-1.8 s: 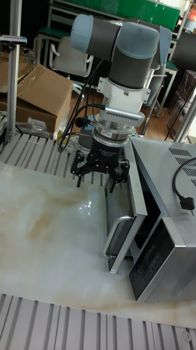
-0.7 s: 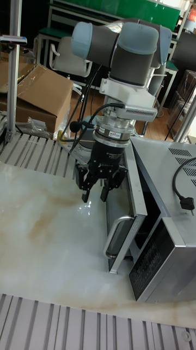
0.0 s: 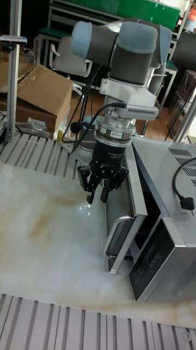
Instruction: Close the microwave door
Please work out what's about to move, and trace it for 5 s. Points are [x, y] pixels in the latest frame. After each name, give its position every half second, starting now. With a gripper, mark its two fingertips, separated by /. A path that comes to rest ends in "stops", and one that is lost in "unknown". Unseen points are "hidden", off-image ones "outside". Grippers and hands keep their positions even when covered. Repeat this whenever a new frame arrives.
black two-finger gripper: [90, 204]/[104, 202] [90, 200]/[103, 199] [93, 192]/[105, 191] [96, 184]/[107, 183] [99, 180]/[111, 179] [102, 178]/[113, 177] [103, 179]/[114, 178] [104, 180]/[115, 178] [106, 181]/[117, 179] [109, 182]/[119, 181] [110, 184]/[121, 182]

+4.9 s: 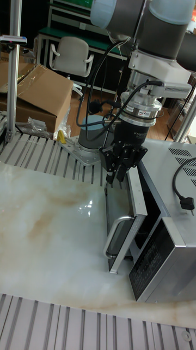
microwave door with silver handle: [123, 206] [123, 206] [123, 206] [124, 206] [125, 207] [126, 207] [127, 207] [127, 207] [128, 207] [129, 207] [129, 207]
black two-finger gripper: [110, 183]/[120, 181] [112, 186]/[122, 185] [115, 189]/[125, 187] [119, 192]/[128, 190] [121, 193]/[131, 191] [123, 194]/[132, 192] [123, 195]/[133, 193] [123, 195]/[134, 193] [125, 196]/[135, 194] [126, 197]/[136, 195] [127, 199]/[137, 196]

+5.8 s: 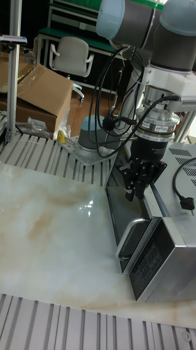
microwave door with silver handle: [131, 207] [131, 207] [132, 207] [132, 207] [132, 207] [132, 207] [133, 207] [134, 207] [135, 207] [136, 208] [136, 208]
black two-finger gripper: [130, 201]/[140, 199] [130, 201]/[140, 199] [129, 202]/[141, 199] [129, 202]/[141, 199] [129, 202]/[141, 199] [129, 202]/[142, 199] [130, 203]/[143, 199] [130, 203]/[145, 200] [131, 204]/[146, 200] [133, 205]/[148, 201] [134, 205]/[149, 201]

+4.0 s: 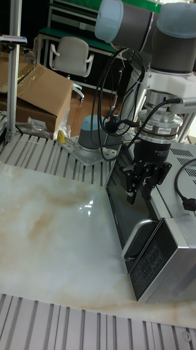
black two-finger gripper: [131, 204]/[146, 200] [133, 205]/[148, 201] [134, 205]/[149, 201] [134, 204]/[149, 200] [133, 203]/[147, 198] [132, 201]/[143, 196] [129, 198]/[134, 196] [119, 195]/[121, 195] [103, 193]/[106, 193] [88, 191]/[91, 191] [74, 190]/[77, 190]

